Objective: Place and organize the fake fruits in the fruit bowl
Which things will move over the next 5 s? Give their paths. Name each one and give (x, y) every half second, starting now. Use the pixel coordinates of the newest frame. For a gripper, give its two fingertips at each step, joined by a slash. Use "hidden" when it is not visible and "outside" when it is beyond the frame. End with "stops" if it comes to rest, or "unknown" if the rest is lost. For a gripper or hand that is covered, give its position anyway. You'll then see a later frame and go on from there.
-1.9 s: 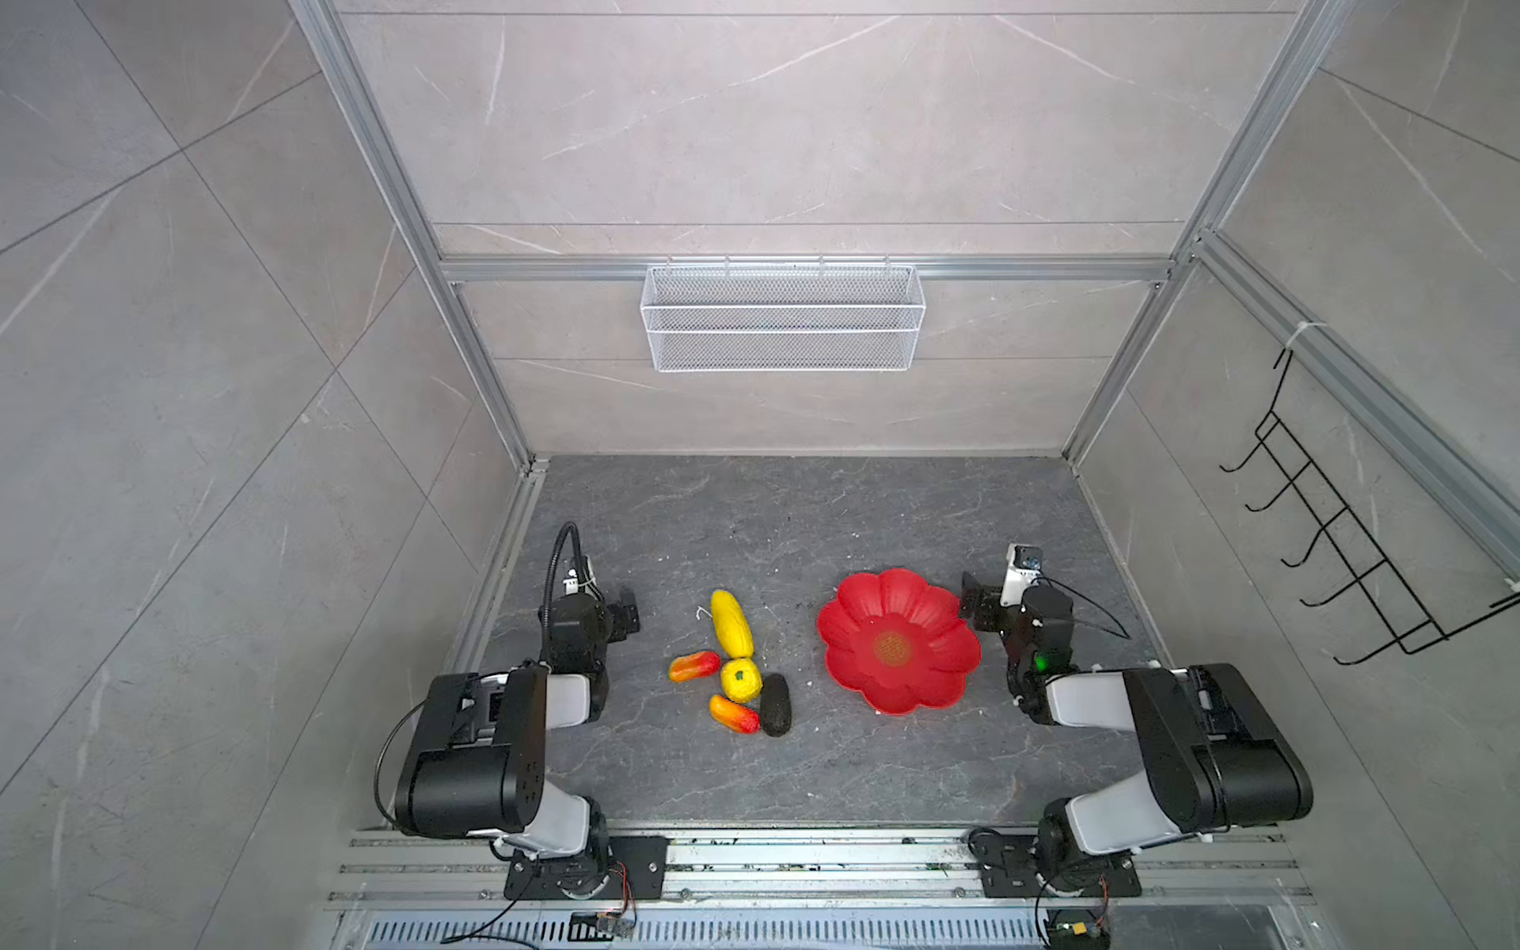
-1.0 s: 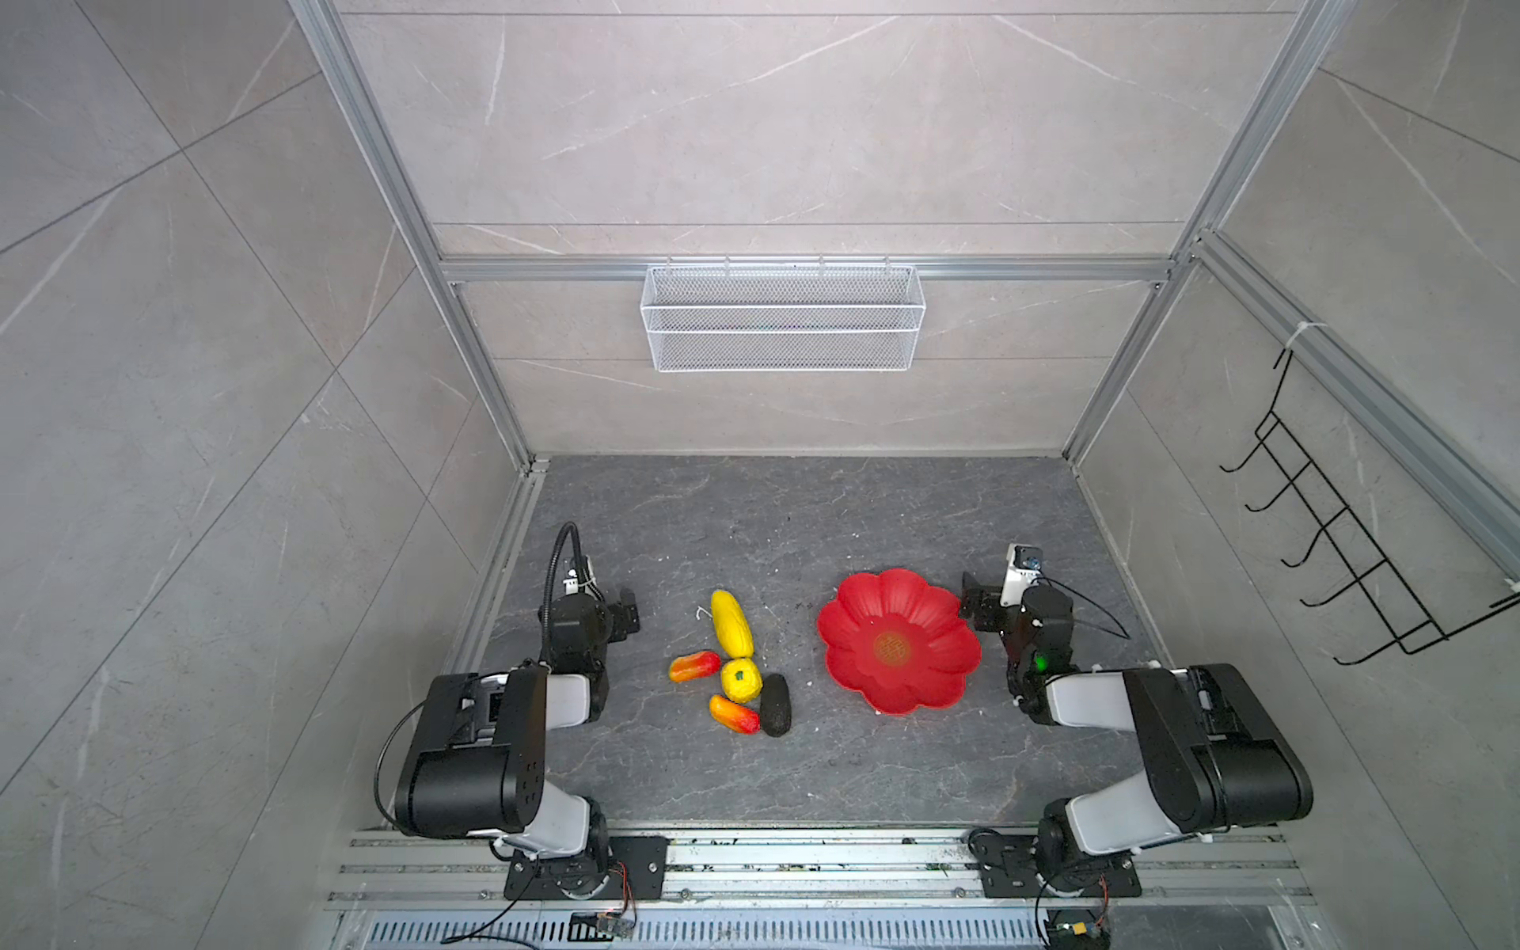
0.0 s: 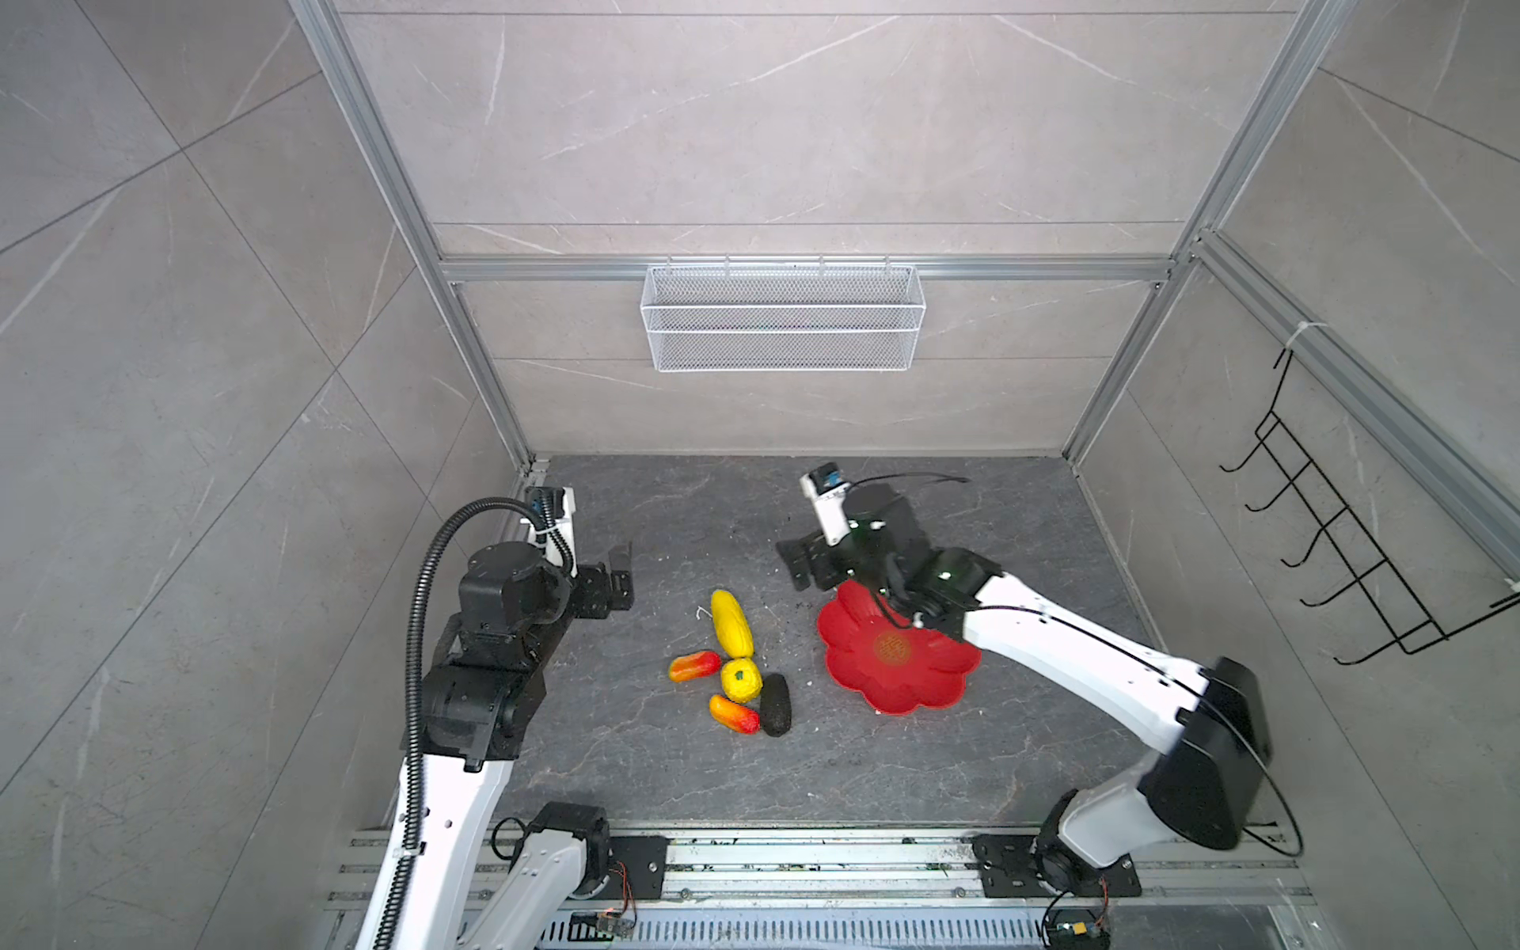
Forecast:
long yellow fruit: (732, 625) (732, 625) (733, 625) (741, 614) (856, 586) (912, 625) (919, 636) stops
left gripper: (551, 551)/(627, 544) (598, 601)/(660, 606) stops
right gripper: (779, 546)/(846, 525) (703, 606)/(762, 587) (711, 616)/(754, 600) (722, 606)/(758, 593) (838, 570)/(874, 566) (893, 607)/(929, 604) (897, 619)/(943, 615) (848, 601)/(907, 587) (748, 657)/(799, 629) (720, 688)/(764, 660) (725, 683)/(761, 660)

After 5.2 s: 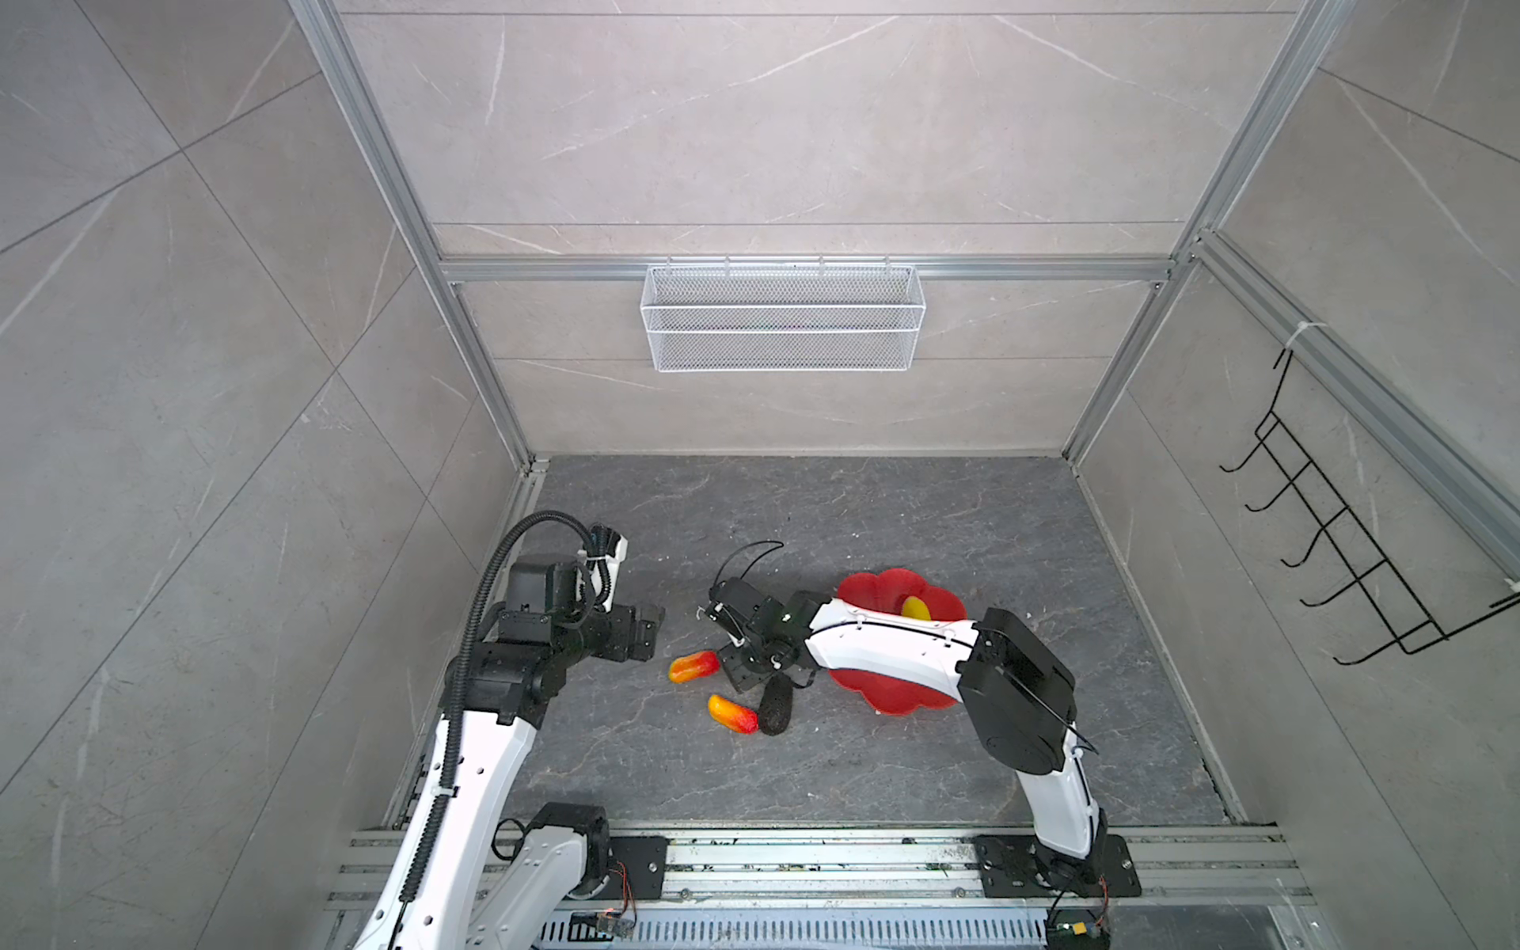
dark avocado: (774, 703) (774, 703) (774, 703) (774, 703) (774, 703) (774, 703) (774, 703) (775, 702) (777, 701) (869, 625) (905, 672)
right gripper: (727, 682)/(760, 660) (818, 592)/(856, 580) (860, 615)/(898, 606) (860, 619)/(902, 608) (844, 616)/(903, 600) (782, 634)/(839, 606) (742, 698)/(798, 672) (750, 708)/(798, 683) (758, 708)/(791, 689) (848, 629)/(884, 615) (888, 677)/(921, 663)

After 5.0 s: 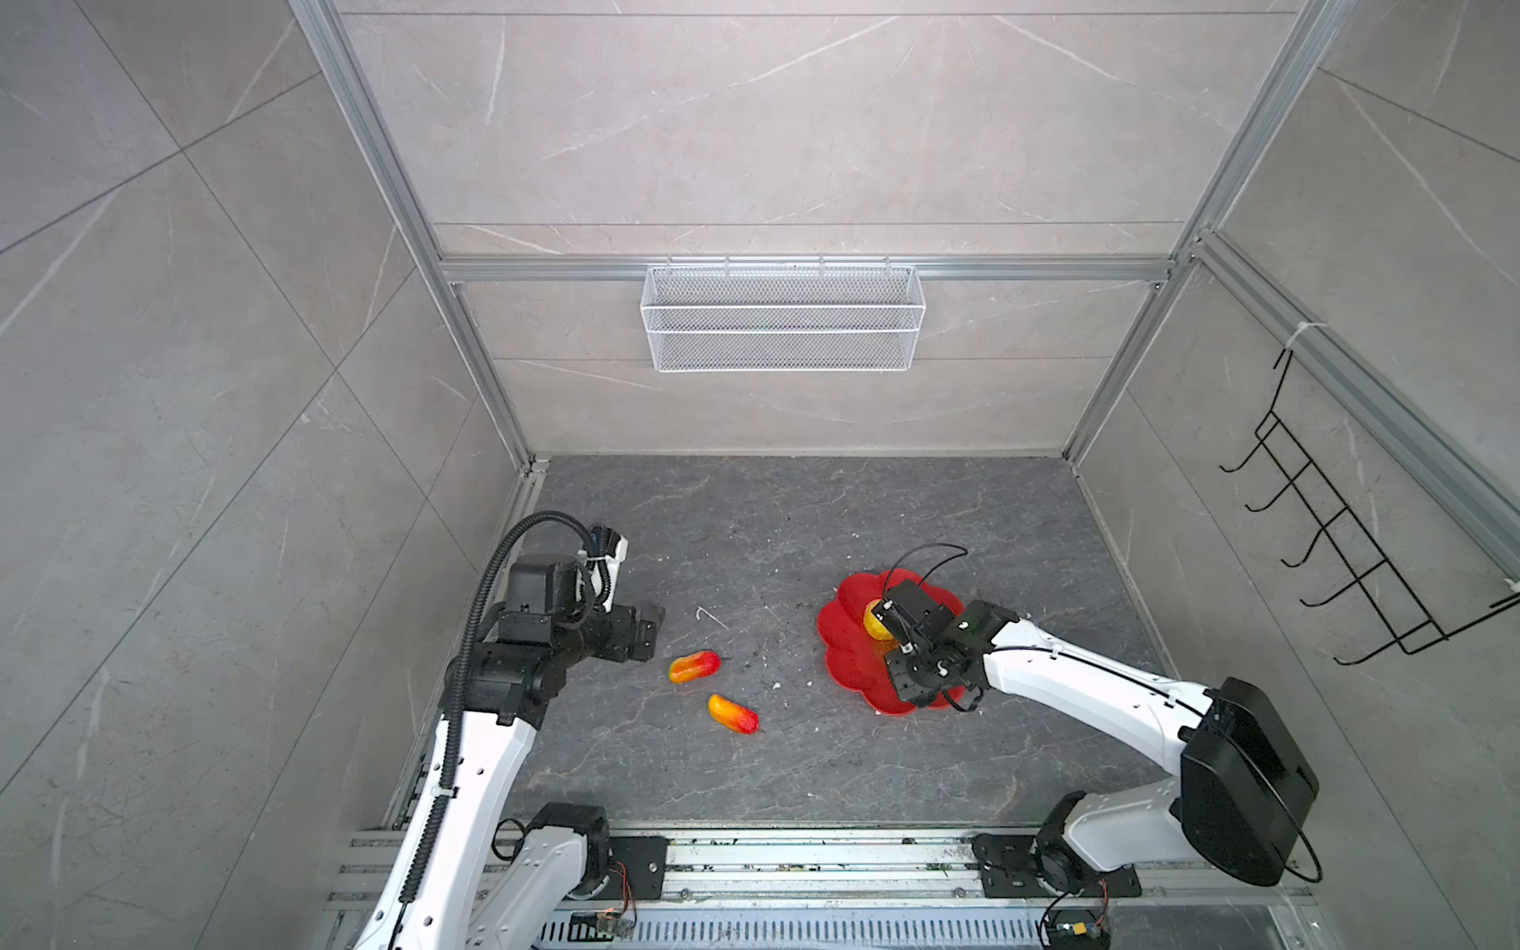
red-orange mango: (734, 715) (734, 715) (734, 715) (734, 715) (734, 715) (734, 714) (757, 688) (819, 622) hidden hidden (864, 655)
right gripper: (888, 677)/(921, 663) (880, 671)/(915, 657) (862, 667)/(906, 648) (834, 663)/(891, 634) (723, 726)/(769, 688) (721, 731)/(756, 697) (745, 700)/(769, 680) (822, 636)/(848, 621) (849, 645)/(876, 632) (850, 660)/(881, 644) (831, 648)/(886, 622)

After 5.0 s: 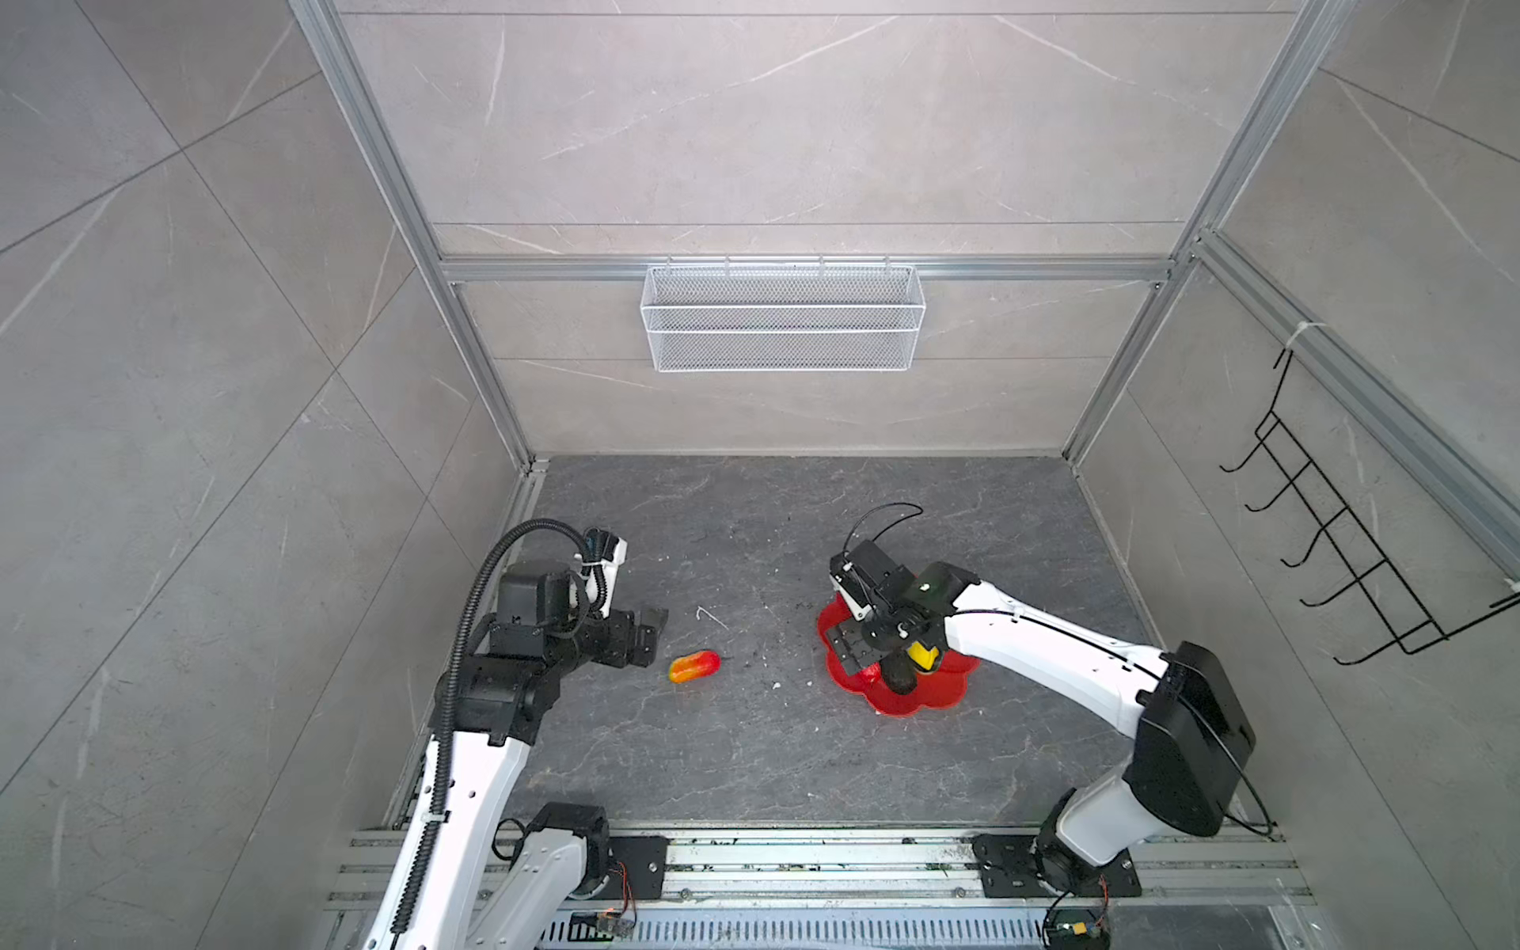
red-orange mango: (693, 667) (693, 667) hidden hidden (720, 644) hidden hidden hidden (843, 636) stops
left gripper: (598, 606)/(663, 610) (598, 606)/(663, 610) (598, 606)/(663, 610) (598, 606)/(663, 610) (598, 606)/(663, 610) (598, 606)/(663, 610) (598, 605)/(663, 610) (598, 601)/(664, 606) (596, 597)/(661, 601) (576, 605)/(651, 603) (568, 599)/(646, 597)
right gripper: (831, 648)/(886, 622) (730, 671)/(771, 634) (687, 679)/(716, 647) (686, 669)/(708, 648) (743, 643)/(768, 626) (836, 613)/(863, 602) (835, 631)/(864, 620) (855, 620)/(899, 611) (930, 574)/(1002, 580) (978, 588)/(1056, 597) (983, 582)/(1059, 592)

